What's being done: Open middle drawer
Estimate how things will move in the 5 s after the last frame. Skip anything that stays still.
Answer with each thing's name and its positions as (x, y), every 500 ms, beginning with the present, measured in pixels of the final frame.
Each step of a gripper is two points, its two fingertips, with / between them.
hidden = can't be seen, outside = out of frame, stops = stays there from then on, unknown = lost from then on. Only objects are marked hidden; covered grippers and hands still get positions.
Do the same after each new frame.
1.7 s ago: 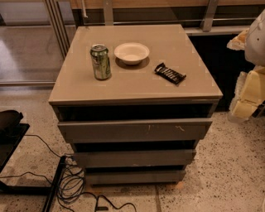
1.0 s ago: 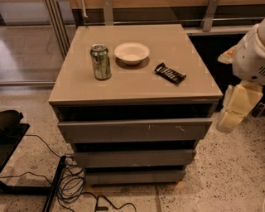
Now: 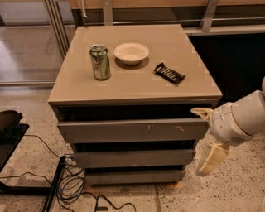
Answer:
robot gripper: (191, 110)/(199, 174) (190, 115)/(196, 177) (185, 130)/(189, 187) (180, 143)/(182, 197) (177, 145)/(177, 199) (174, 146)/(173, 200) (171, 146)/(170, 199) (168, 145)/(167, 197) (165, 142)/(166, 193) (165, 141)/(166, 190) (165, 141)/(166, 188)

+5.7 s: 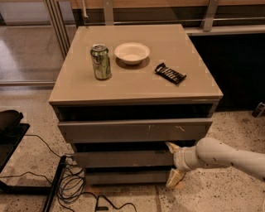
robot gripper: (166, 142)/(168, 187) (164, 142)/(165, 185) (163, 142)/(163, 183) (162, 142)/(161, 182) (164, 142)/(163, 182) (165, 142)/(163, 182) (164, 143)/(161, 179) (163, 147)/(160, 167) (162, 150)/(160, 164) (163, 152)/(160, 165) (162, 155)/(161, 167)

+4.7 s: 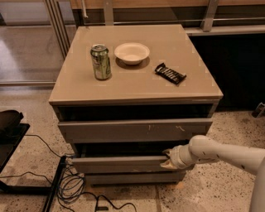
grey drawer: (134, 159) (134, 160) (134, 161) (134, 162) (134, 162) (134, 163) (133, 166) (133, 167) stops
robot gripper: (163, 152)/(161, 165) (162, 156)/(161, 169) (162, 159)/(161, 172) (163, 160)/(162, 173) (163, 160)/(162, 174) (164, 162)/(163, 176) (166, 168)/(164, 181) (167, 170)/(165, 184) (167, 170)/(165, 185) stops

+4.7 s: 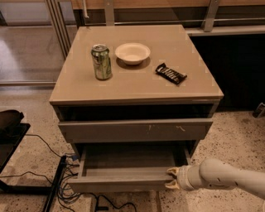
grey drawer: (133, 168) (133, 169) (133, 170) (133, 170) (133, 170) (133, 171) (133, 173) (133, 174) (133, 176) (133, 177) (132, 178)
robot gripper: (167, 171)/(166, 185) (167, 172)/(166, 186) (168, 173)/(166, 188) (168, 174)/(167, 189) (169, 174)/(167, 189) (169, 176)/(168, 191) (169, 180)/(168, 194) (170, 182)/(169, 197) (171, 185)/(169, 200) (171, 187)/(170, 202) (171, 189)/(170, 204)

